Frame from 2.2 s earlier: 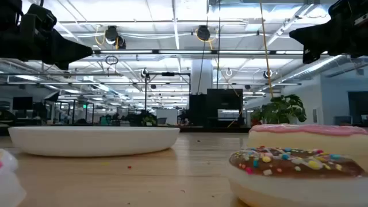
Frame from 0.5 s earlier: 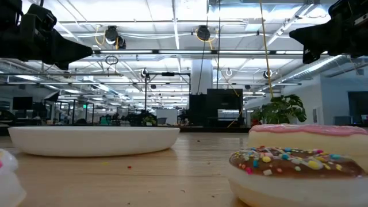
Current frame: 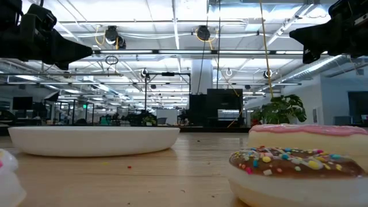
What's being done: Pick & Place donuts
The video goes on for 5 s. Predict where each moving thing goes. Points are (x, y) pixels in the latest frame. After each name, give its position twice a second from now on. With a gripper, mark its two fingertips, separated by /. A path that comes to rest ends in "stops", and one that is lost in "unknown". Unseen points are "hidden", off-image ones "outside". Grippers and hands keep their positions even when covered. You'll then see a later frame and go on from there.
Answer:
robot's right gripper: (294, 44)/(294, 44) (294, 44)/(294, 44) (294, 44)/(294, 44) (294, 44)/(294, 44) (294, 44)/(294, 44) (294, 44)/(294, 44) (294, 44)/(294, 44) (294, 44)/(294, 44) (294, 53)/(294, 53) (295, 7)/(295, 7) (320, 6)/(320, 6)

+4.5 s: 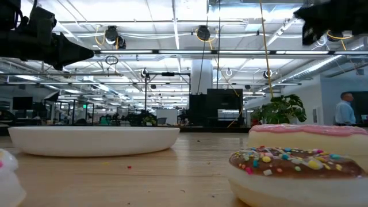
robot's right gripper: (295, 7)/(295, 7) (320, 6)/(320, 6) outside outside outside outside outside outside outside outside outside

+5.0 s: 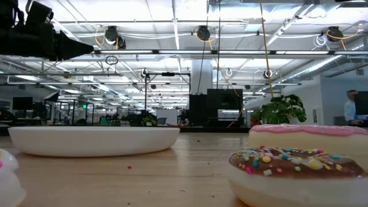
white donut with chocolate drizzle: hidden (344, 5) (338, 4) (330, 5) (306, 31) (286, 68) (297, 118) (304, 125) (302, 126) (301, 130) (300, 132)
robot's right gripper: outside (352, 9)/(351, 10) (339, 7)/(337, 9) (323, 9)/(322, 12) (310, 19)/(309, 21) (277, 79)/(276, 79) (303, 130)/(302, 130) (302, 133)/(301, 133) (300, 133)/(298, 133) (303, 125)/(293, 126) (290, 71)/(281, 80)

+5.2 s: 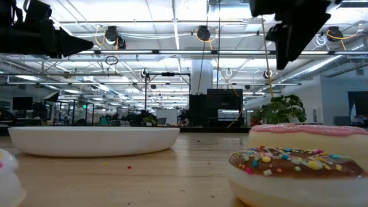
robot's right gripper: (288, 62)/(281, 67) (307, 80)/(307, 80) (311, 84)/(311, 84) (338, 56)/(338, 56) outside outside outside outside outside outside outside

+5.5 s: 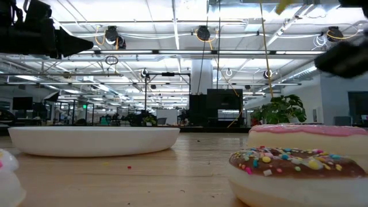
blue frosted donut: hidden hidden (366, 25) (365, 37) (361, 58) (356, 90) (355, 99) (355, 99) (354, 105) (353, 124) (351, 126)
robot's right gripper: outside outside outside outside (359, 67)/(357, 68) (354, 96)/(353, 96) (357, 103)/(356, 103) (357, 103)/(356, 103) (360, 119)/(359, 119) (356, 131)/(354, 131) (363, 130)/(345, 131)

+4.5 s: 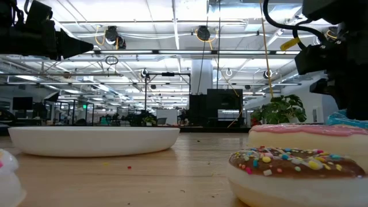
robot's right gripper: (356, 131)/(354, 131) (363, 130)/(345, 131) outside/(346, 124) (357, 86)/(338, 94) (285, 66)/(279, 69) (279, 63)/(279, 63) (284, 43)/(284, 43) (290, 45)/(290, 45) (282, 47)/(282, 47) (278, 46)/(278, 46) (273, 45)/(273, 45)

